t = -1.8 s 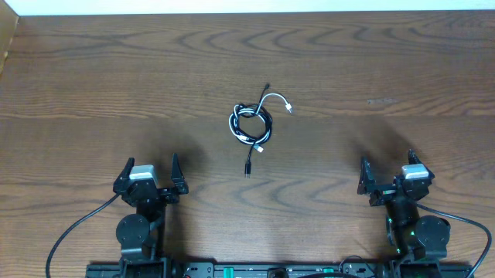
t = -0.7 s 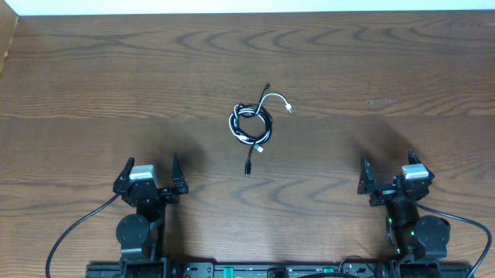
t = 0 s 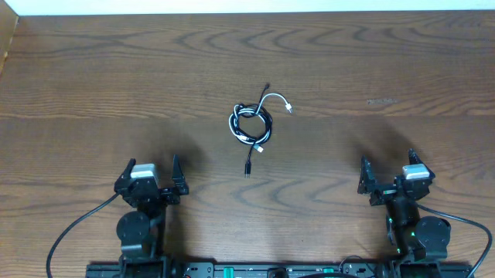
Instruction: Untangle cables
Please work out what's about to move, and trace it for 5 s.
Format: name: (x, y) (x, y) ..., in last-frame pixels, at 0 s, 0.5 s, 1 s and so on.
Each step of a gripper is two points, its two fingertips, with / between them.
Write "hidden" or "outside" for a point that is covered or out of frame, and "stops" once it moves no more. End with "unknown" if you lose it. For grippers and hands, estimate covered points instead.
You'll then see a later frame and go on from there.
black cable: (253, 125) (253, 125) (253, 125) (253, 125) (253, 125) (253, 127) (253, 130) (265, 122) (295, 99) (264, 99) (275, 93)
white cable: (254, 122) (254, 122) (254, 122) (254, 122) (254, 122) (254, 123) (255, 125) (267, 117) (295, 93) (263, 93) (276, 84)
robot's left gripper: (136, 160)/(176, 157) (137, 160)/(176, 156) (128, 131)/(170, 127) (161, 85)/(197, 79) (216, 95)/(240, 90) (220, 124)/(234, 119) (231, 135)/(239, 132) (262, 114)/(263, 114) (278, 95)/(279, 95) (270, 83)/(270, 82) (275, 78)/(275, 78)
robot's right gripper: (363, 156)/(406, 151) (356, 157)/(397, 148) (357, 114)/(399, 105) (343, 73)/(380, 64) (343, 74)/(372, 75) (347, 77)/(376, 79) (347, 77)/(377, 79) (336, 79)/(364, 80) (303, 94)/(326, 95) (339, 110)/(339, 110) (296, 76)/(309, 75)

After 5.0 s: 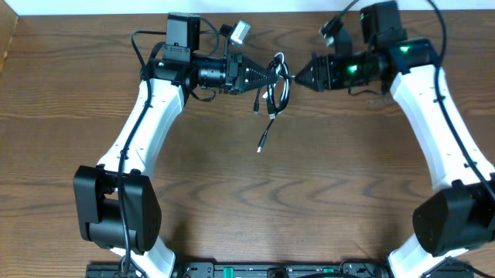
black cable: (275, 93) (275, 93) (271, 87) (271, 85) (276, 86) (279, 83) (283, 81) (267, 107) (253, 129) (246, 132) (246, 133)
white cable: (276, 84) (274, 84) (271, 79) (270, 79) (273, 80) (278, 77) (282, 75) (268, 102) (255, 126) (253, 130) (253, 130)
robot's left gripper: (275, 78)/(275, 78) (276, 73)/(277, 73) (283, 63)/(283, 63) (283, 70)/(283, 70) (282, 69)/(283, 68) (290, 61)/(290, 60) (292, 47)/(292, 46) (256, 71)/(256, 70) (237, 112)/(241, 110) (206, 106)/(210, 105) (236, 117)/(245, 118)
robot's right gripper: (296, 76)/(309, 75) (285, 70)/(300, 71) (279, 87)/(292, 90) (311, 67)/(330, 72) (293, 76)/(308, 79) (274, 73)/(289, 77) (266, 77)/(275, 80) (322, 103)/(331, 106) (313, 108)/(326, 110) (305, 107)/(321, 109) (302, 107)/(320, 109)

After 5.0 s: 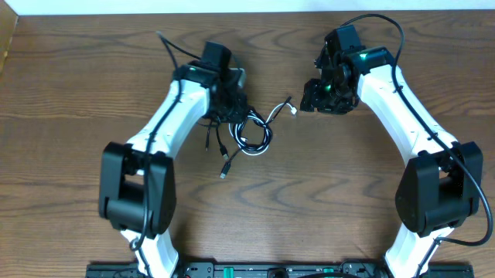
black cable: (246, 133) (246, 132) (241, 127) (243, 127) (269, 113) (296, 118) (309, 127) (311, 132) (310, 121) (308, 102) (307, 83)
white cable: (253, 130) (254, 130) (250, 124) (252, 124) (271, 106) (298, 114) (314, 123) (317, 127) (316, 117) (314, 100) (312, 83)
robot's left gripper: (236, 117)/(245, 118) (242, 129)/(251, 131) (237, 125)/(246, 125) (241, 125)/(242, 125) (265, 102)/(266, 102) (284, 87)/(285, 87) (250, 74)/(251, 73) (241, 94)/(242, 93) (225, 99)/(229, 96) (227, 98)/(229, 97) (254, 94)/(261, 91)
robot's right gripper: (302, 107)/(320, 109) (301, 106)/(320, 108) (300, 106)/(320, 108) (298, 105)/(318, 107) (281, 107)/(298, 108) (300, 118)/(307, 120) (334, 132)/(338, 133) (307, 116)/(325, 118) (293, 137)/(304, 136) (295, 136)/(295, 136) (301, 77)/(301, 77)

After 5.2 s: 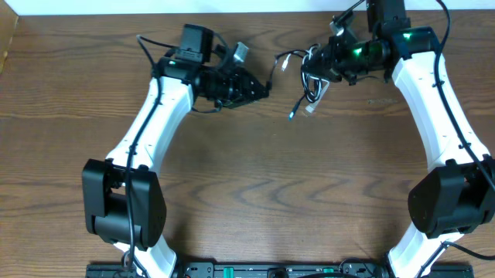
black cable: (306, 76) (299, 63) (309, 52) (307, 50) (313, 52) (309, 57) (247, 80) (269, 68) (274, 68) (266, 69) (292, 83)
white cable: (311, 76) (302, 66) (312, 57) (309, 54) (314, 53) (311, 62) (240, 92) (266, 82) (271, 80) (264, 76) (290, 86)
robot's left gripper: (262, 97)/(269, 94) (279, 82)/(286, 80) (296, 75)/(301, 76) (301, 66)/(306, 70) (312, 57)/(316, 60) (309, 57)/(310, 57) (272, 72)/(273, 72) (282, 55)/(282, 54) (286, 50)/(286, 50) (289, 44)/(289, 43) (272, 36)/(272, 36)
robot's right gripper: (302, 68)/(302, 68) (294, 50)/(294, 50) (312, 34)/(312, 34) (307, 32)/(307, 32) (305, 33)/(305, 33) (307, 34)/(307, 34) (337, 62)/(341, 65) (292, 62)/(304, 69) (282, 44)/(292, 53) (265, 58)/(272, 64) (299, 82)/(299, 83)

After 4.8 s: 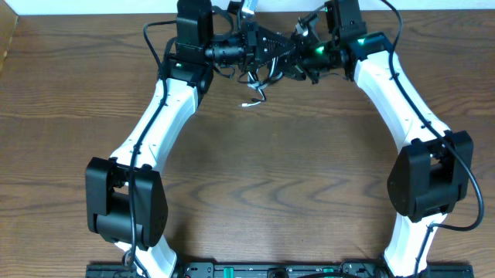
black cable: (267, 69) (331, 104) (328, 107) (308, 99) (308, 99) (309, 99) (307, 99) (304, 98) (301, 99) (300, 102) (301, 110)
white cable: (264, 73) (330, 105) (327, 108) (305, 100) (306, 99) (307, 99) (305, 100) (302, 100) (298, 100) (296, 102) (297, 107)
robot's left gripper: (291, 44)/(291, 44) (227, 28)/(227, 27) (238, 73)/(239, 72) (256, 99)/(262, 96) (279, 108)/(289, 105) (281, 110)/(297, 99) (288, 116)/(298, 108) (282, 109)/(288, 104) (277, 109)/(283, 104) (279, 107)/(280, 106) (276, 106)/(277, 106)
robot's right gripper: (271, 69)/(272, 69) (358, 104)/(359, 104) (322, 95)/(322, 95) (315, 88)/(315, 88) (314, 87)/(314, 87) (314, 87)/(314, 87) (314, 87)/(314, 87) (314, 87)/(314, 87) (312, 90)/(312, 90) (313, 91)/(313, 91) (325, 107)/(325, 107)

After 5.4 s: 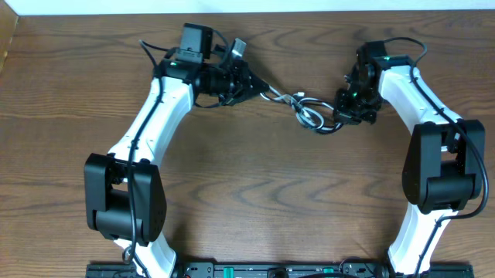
black cable: (308, 112) (285, 119) (265, 122) (266, 113) (266, 108) (268, 107) (271, 108) (274, 109) (261, 101) (254, 95) (258, 94)
white cable: (302, 108) (282, 114) (263, 116) (264, 107) (262, 102) (264, 101) (268, 102) (272, 104) (263, 95) (258, 88) (262, 86)
robot's left gripper: (267, 88)/(268, 88) (266, 89)/(267, 88) (262, 76)/(263, 75) (251, 66)/(252, 64) (249, 65)/(249, 63) (240, 69)/(240, 68) (219, 106)/(220, 106) (260, 95)/(261, 95) (272, 57)/(272, 56) (279, 48)/(279, 47) (267, 46)/(267, 45)
robot's right gripper: (338, 121)/(338, 121) (328, 105)/(346, 108) (286, 100)/(298, 101) (269, 100)/(278, 101) (248, 109)/(255, 109) (273, 121)/(273, 121) (315, 121)/(315, 121) (282, 113)/(287, 112) (273, 95)/(286, 80) (258, 89)/(269, 75) (274, 85)/(274, 85)

